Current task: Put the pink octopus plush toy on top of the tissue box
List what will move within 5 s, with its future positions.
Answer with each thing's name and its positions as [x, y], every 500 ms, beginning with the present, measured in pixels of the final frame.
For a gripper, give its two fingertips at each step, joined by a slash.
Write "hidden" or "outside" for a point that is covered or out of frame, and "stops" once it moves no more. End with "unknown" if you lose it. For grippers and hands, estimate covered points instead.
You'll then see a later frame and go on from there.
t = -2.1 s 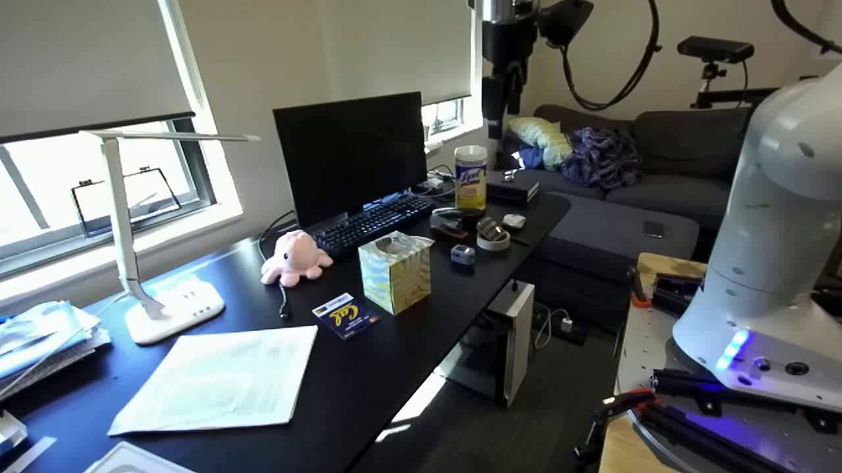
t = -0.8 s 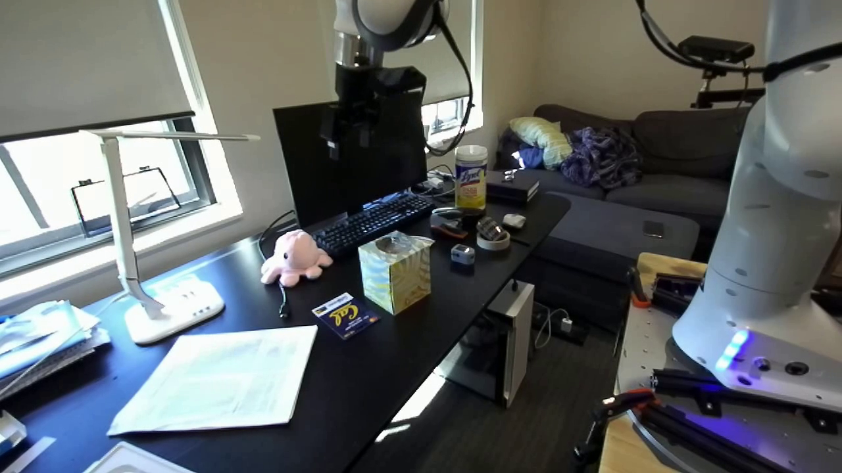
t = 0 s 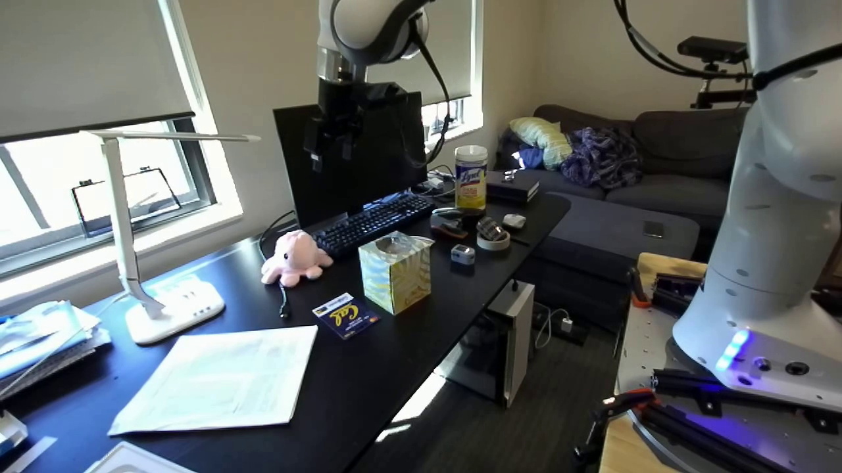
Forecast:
pink octopus plush toy: [296, 259] [296, 259] [296, 259] [296, 259] [296, 259] [296, 260] [293, 259] [278, 245] [257, 197] [249, 180] [236, 193]
gripper: [347, 159]/[321, 170] [319, 198]/[292, 210] [315, 227]/[285, 239] [319, 235]/[287, 247] [315, 237]/[284, 248] [312, 246]/[293, 254] [298, 251]/[294, 253] [282, 234]/[281, 235] [271, 179]/[269, 179] [256, 160]/[254, 160] [251, 172]/[250, 173]

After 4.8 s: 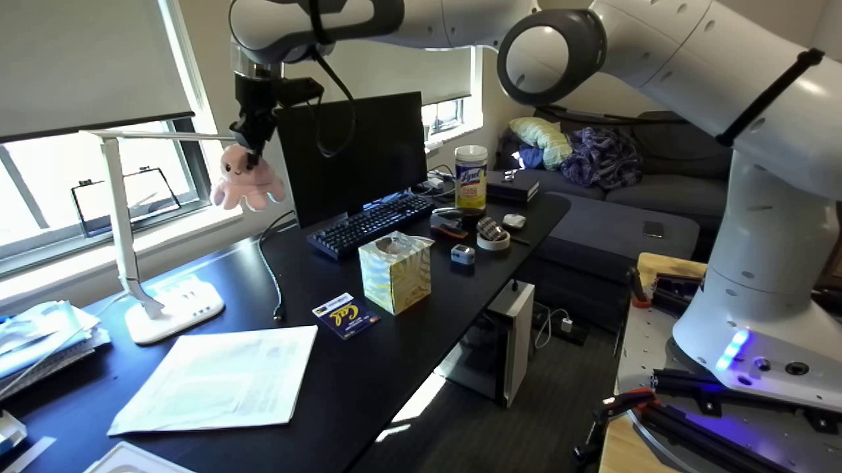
pink octopus plush toy: [247, 179] [219, 214] [208, 244] [217, 270] [218, 287] [226, 272] [241, 294] [333, 273] [339, 266] [348, 241] [384, 228]
gripper: [257, 162]/[255, 162] [233, 199]/[232, 200] [219, 210]/[218, 211] [238, 259]/[238, 260] [234, 263]/[234, 265] [245, 249]/[245, 251] [257, 269]/[257, 271] [347, 249]/[347, 250] [349, 245]/[349, 247] [355, 214]/[355, 216] [394, 205]/[395, 206]

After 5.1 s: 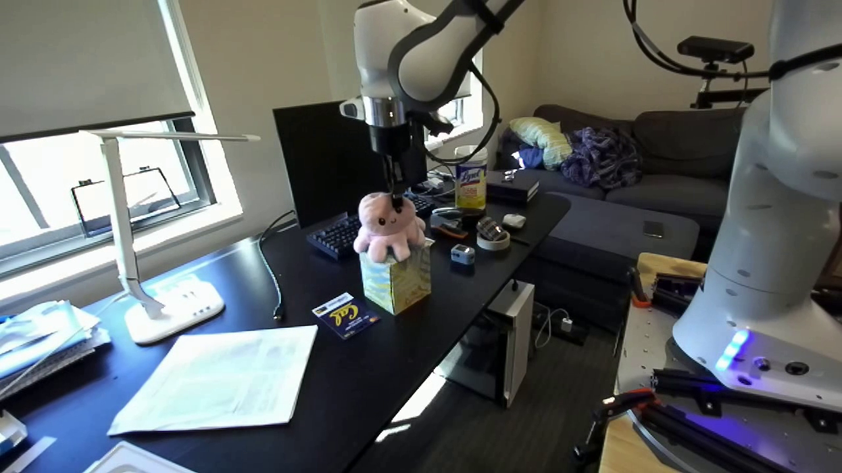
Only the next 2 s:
pink octopus plush toy: [389, 227] [385, 231] [364, 231] stops
patterned tissue box: [396, 272] [387, 273] [368, 275] stops
gripper: [397, 204]/[397, 205] [396, 215]/[398, 217] [377, 207]/[384, 220] [364, 159]/[365, 177] [409, 94]/[398, 113]

